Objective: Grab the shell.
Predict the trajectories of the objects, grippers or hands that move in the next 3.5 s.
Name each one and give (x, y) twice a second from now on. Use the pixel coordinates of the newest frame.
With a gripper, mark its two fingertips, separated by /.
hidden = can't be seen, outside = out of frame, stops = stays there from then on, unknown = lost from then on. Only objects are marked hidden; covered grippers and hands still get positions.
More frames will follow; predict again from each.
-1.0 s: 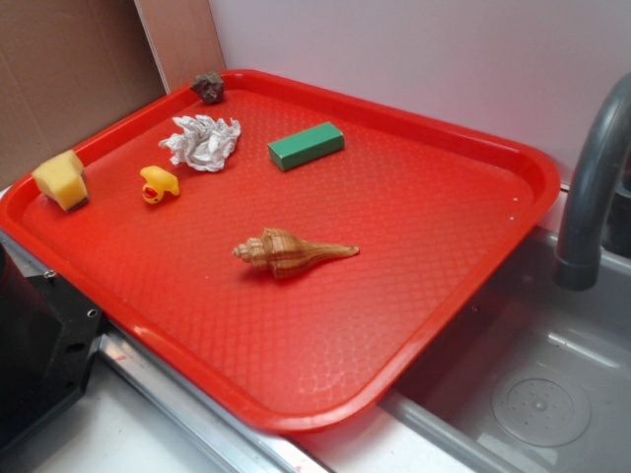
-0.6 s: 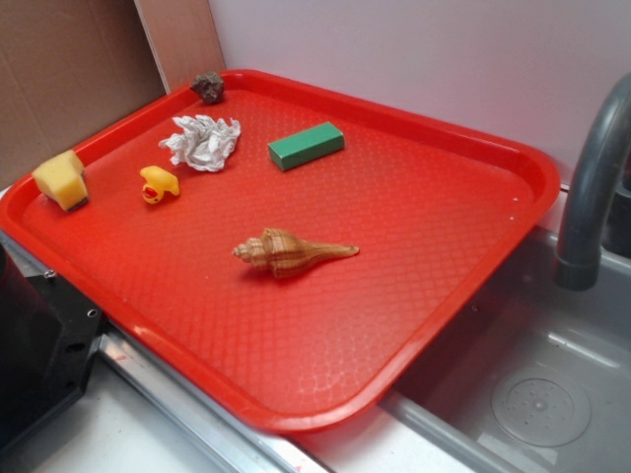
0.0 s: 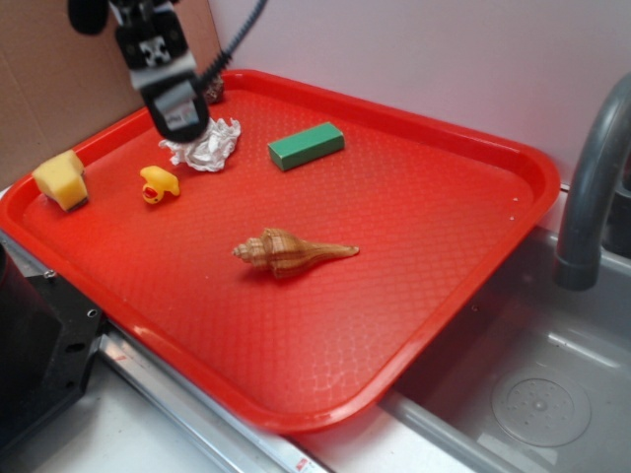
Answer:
brown spiral seashell: (287, 253) (285, 255) (277, 261) (250, 261) (240, 266) stops
robot's right gripper: (187, 79)/(208, 119) (290, 210)/(307, 264) (326, 239)/(336, 285) (272, 205)/(275, 227) (219, 180)/(202, 235) (207, 229)/(181, 287) (238, 245)/(217, 300) (242, 258)/(230, 303)

